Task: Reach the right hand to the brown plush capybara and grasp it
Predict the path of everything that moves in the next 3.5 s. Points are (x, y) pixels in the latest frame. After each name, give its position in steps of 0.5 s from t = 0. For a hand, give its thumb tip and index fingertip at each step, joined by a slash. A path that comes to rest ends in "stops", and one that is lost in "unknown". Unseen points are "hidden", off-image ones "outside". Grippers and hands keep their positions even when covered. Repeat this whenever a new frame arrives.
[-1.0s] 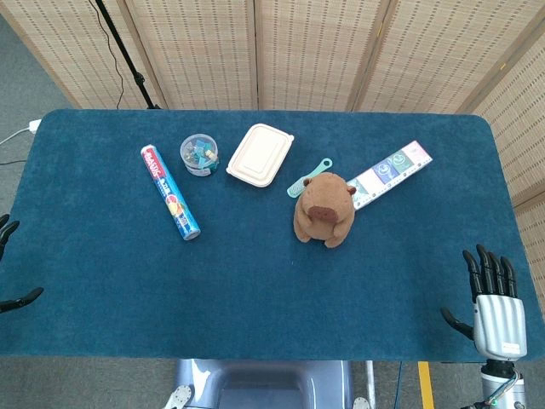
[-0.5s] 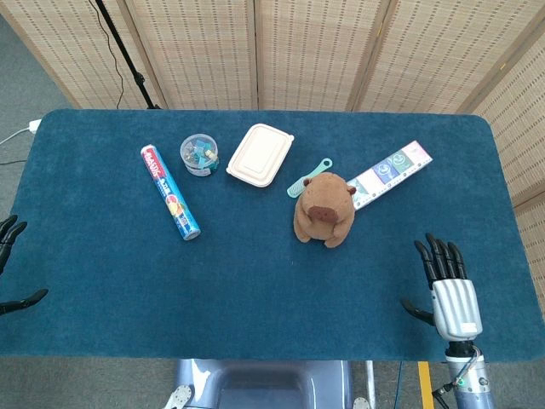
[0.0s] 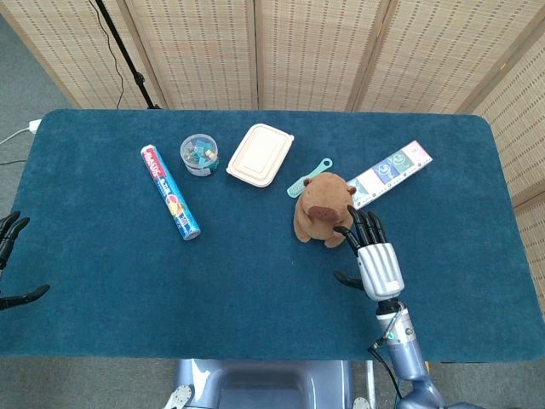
left robot hand: (49, 286)/(29, 219) (51, 286)/(33, 219) (54, 288)/(37, 221) (54, 288)/(38, 221) (54, 289)/(38, 221) (54, 289)/(38, 222) (56, 290)/(41, 223) (58, 291)/(44, 224)
right robot hand: (335, 272)/(335, 228) (339, 255)/(341, 225) (341, 251)/(347, 222) (338, 246)/(343, 222) (336, 238)/(339, 223) (336, 237)/(340, 223) (340, 235)/(342, 223) (341, 233)/(341, 223)

